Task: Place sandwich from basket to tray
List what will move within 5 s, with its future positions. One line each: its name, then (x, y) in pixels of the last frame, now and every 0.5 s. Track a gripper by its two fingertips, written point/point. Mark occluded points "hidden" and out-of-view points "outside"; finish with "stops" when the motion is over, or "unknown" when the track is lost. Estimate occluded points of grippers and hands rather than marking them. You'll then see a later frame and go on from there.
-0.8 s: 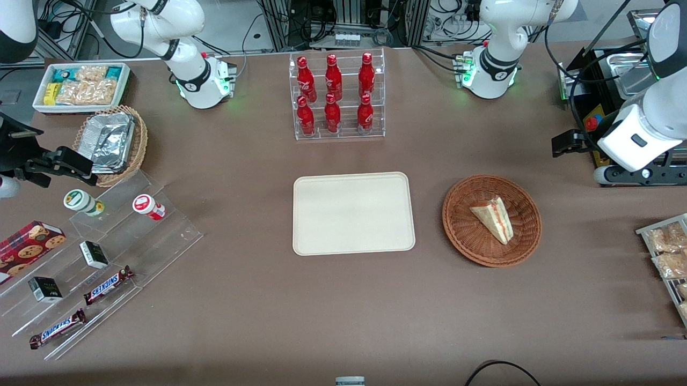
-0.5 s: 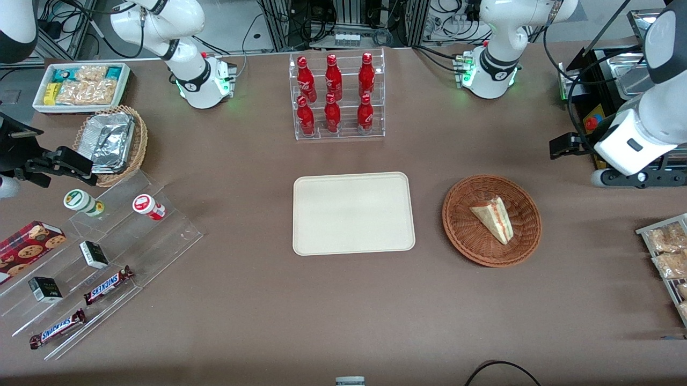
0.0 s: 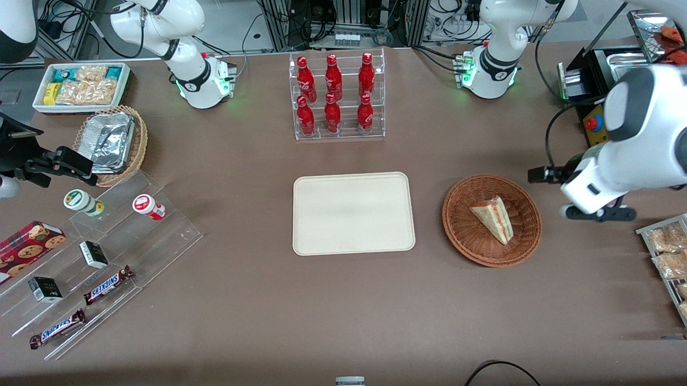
triangular sandwich: (494, 219) (494, 219) (494, 219) (494, 219) (494, 219) (494, 220) (495, 221) (479, 218) (460, 215) (420, 213) (378, 213)
gripper: (533, 179)/(571, 179) (508, 202)/(541, 201) (499, 207)/(528, 198) (492, 208)/(516, 191) (491, 213)/(511, 193) (486, 219)/(505, 200) (485, 216)/(498, 202) (493, 211)/(499, 205) (472, 201)/(476, 199) (422, 200)/(427, 199) (378, 200)/(382, 199)

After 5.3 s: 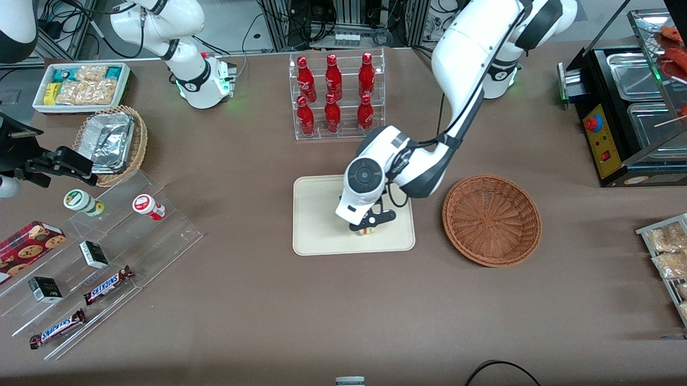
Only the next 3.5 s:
gripper: (361, 200)/(366, 199) (351, 203)/(357, 201) (340, 207)/(365, 200) (357, 204)/(388, 195) (414, 206)/(449, 199) (482, 197)/(519, 194) (531, 176)/(571, 172) (579, 136)/(623, 131)

